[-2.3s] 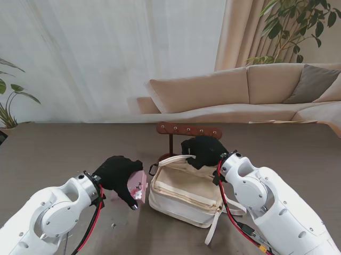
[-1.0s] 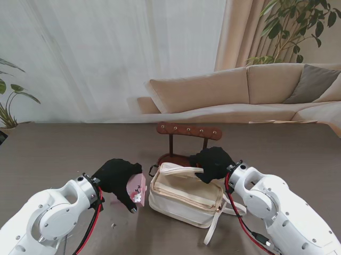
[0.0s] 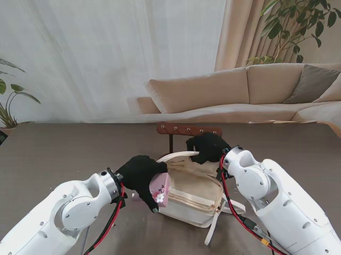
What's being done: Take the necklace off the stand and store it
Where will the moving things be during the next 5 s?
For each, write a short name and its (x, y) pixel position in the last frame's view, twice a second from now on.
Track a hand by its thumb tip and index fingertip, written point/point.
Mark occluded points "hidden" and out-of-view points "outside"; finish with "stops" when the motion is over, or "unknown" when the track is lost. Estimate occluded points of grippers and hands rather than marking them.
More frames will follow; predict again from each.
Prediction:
pink floral box: (152, 189) (161, 186) (170, 182) (176, 180) (177, 181) (179, 181) (181, 180) (181, 183) (180, 185) (182, 183) (183, 182)
left hand: (156, 211)/(166, 169) (164, 207)/(175, 166) (173, 202)/(185, 163) (178, 200)/(191, 161) (179, 200)/(193, 161) (180, 201)/(194, 161) (184, 200)/(196, 159) (182, 204)/(196, 162) (181, 207)/(195, 165) (183, 204)/(196, 163) (185, 202)/(197, 162)
right hand: (191, 158)/(189, 149) (191, 158)/(189, 148) (191, 158)/(188, 146) (191, 157)/(188, 144) (191, 156)/(188, 144) (192, 155)/(188, 143) (193, 153)/(189, 141) (191, 155)/(187, 144) (190, 157)/(186, 146) (191, 155)/(187, 144) (192, 155)/(188, 143)

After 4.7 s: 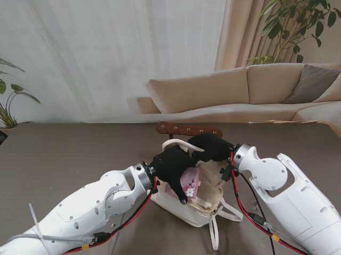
pink floral box: (182, 183) (183, 182) (180, 184) (179, 184) (178, 185) (176, 186) (174, 189) (172, 191) (170, 191) stops
cream zippered bag: (189, 185) (189, 185) (188, 186) (187, 186) (186, 186) (184, 186) (180, 188) (174, 190) (173, 193) stops
left hand: (184, 202)/(197, 162) (185, 201)/(197, 163) (182, 201)/(192, 167) (183, 201)/(191, 170) (185, 194)/(190, 172) (184, 192)/(189, 172) (182, 189)/(184, 176) (176, 191)/(176, 181) (174, 199)/(174, 191) (175, 215)/(173, 210) (169, 213)/(167, 208)
right hand: (192, 154)/(188, 143) (192, 155)/(189, 143) (188, 158)/(185, 147) (186, 159)/(183, 148) (184, 161)/(181, 149) (183, 161)/(180, 149) (181, 165)/(177, 152) (176, 169)/(173, 156) (174, 170)/(171, 158) stops

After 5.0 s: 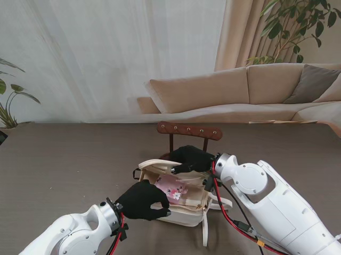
pink floral box: (169, 189) (168, 191) (167, 193) (166, 195) (165, 197) (165, 197) hidden hidden hidden hidden hidden
left hand: (169, 213)/(167, 208) (155, 199)/(153, 194) (145, 191)/(145, 183) (138, 190)/(142, 175) (133, 188)/(138, 170) (134, 185)/(136, 177) (132, 186)/(134, 179) (131, 190)/(131, 183) (128, 195)/(129, 187) (128, 197)/(129, 189) (126, 198)/(127, 190)
right hand: (172, 171)/(169, 159) (171, 173)/(168, 161) (170, 176)/(166, 165) (170, 182)/(165, 172) (170, 186)/(164, 178) (170, 190)/(164, 182) (167, 198)/(161, 191) (163, 203)/(155, 192) (165, 205)/(156, 193) (159, 210)/(148, 196) (162, 208)/(151, 198)

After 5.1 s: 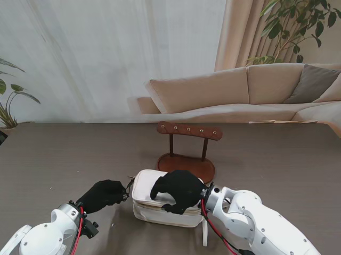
left hand: (126, 198)/(126, 191) (125, 207)/(126, 200) (126, 217)/(128, 206) (132, 225)/(134, 212) (140, 227)/(141, 215) (145, 229)/(146, 217) (147, 229)/(148, 217) (146, 230)/(148, 218) (146, 231)/(148, 219) (145, 231)/(147, 219) (148, 222)/(149, 212)
right hand: (163, 208)/(152, 198) (163, 207)/(153, 198) (162, 205)/(153, 198) (162, 204)/(153, 197) (161, 203)/(153, 196) (162, 202)/(154, 195) (164, 203)/(156, 193) (174, 197)/(167, 184) (195, 182)/(194, 172) (202, 184)/(208, 177) (194, 188)/(199, 182)

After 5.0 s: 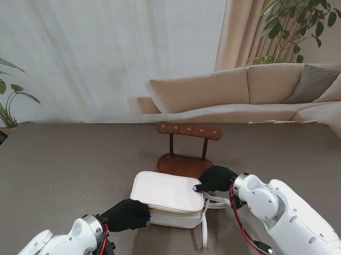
cream zippered bag: (168, 200) (158, 202) (149, 202) (148, 202) (147, 202) (147, 202) (147, 203) (147, 204) stops
left hand: (148, 222)/(149, 212) (143, 211)/(145, 202) (131, 200)/(129, 188) (126, 200)/(125, 189) (120, 201)/(121, 190) (116, 202)/(117, 190) (116, 204)/(118, 193) (119, 210)/(120, 198) (121, 218)/(122, 206) (121, 222)/(122, 210) (121, 222)/(121, 210)
right hand: (194, 188)/(199, 182) (183, 196)/(189, 191) (168, 209)/(173, 201) (163, 201)/(165, 191) (158, 193)/(156, 181) (153, 192)/(147, 180) (150, 198)/(142, 187) (148, 199)/(140, 189) (148, 197)/(139, 188) (146, 193)/(139, 184) (139, 179)/(133, 166)

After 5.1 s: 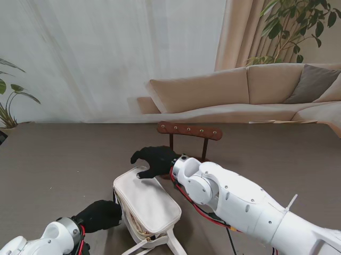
cream zippered bag: (147, 206) (147, 206) (148, 206) (152, 206) (156, 205) stops
left hand: (120, 222)/(121, 210) (120, 222)/(121, 210) (120, 217)/(121, 206) (121, 207)/(122, 196) (126, 204)/(128, 193) (133, 199)/(134, 189) (130, 198)/(130, 188) (129, 199)/(129, 189) (132, 200)/(133, 189) stops
right hand: (137, 176)/(132, 163) (130, 183)/(127, 168) (133, 186)/(131, 169) (140, 180)/(140, 164) (149, 174)/(151, 161) (156, 171)/(158, 160) (156, 170)/(158, 160) (156, 176)/(157, 166) (164, 188)/(159, 177) (170, 200)/(157, 187) (172, 213)/(153, 196)

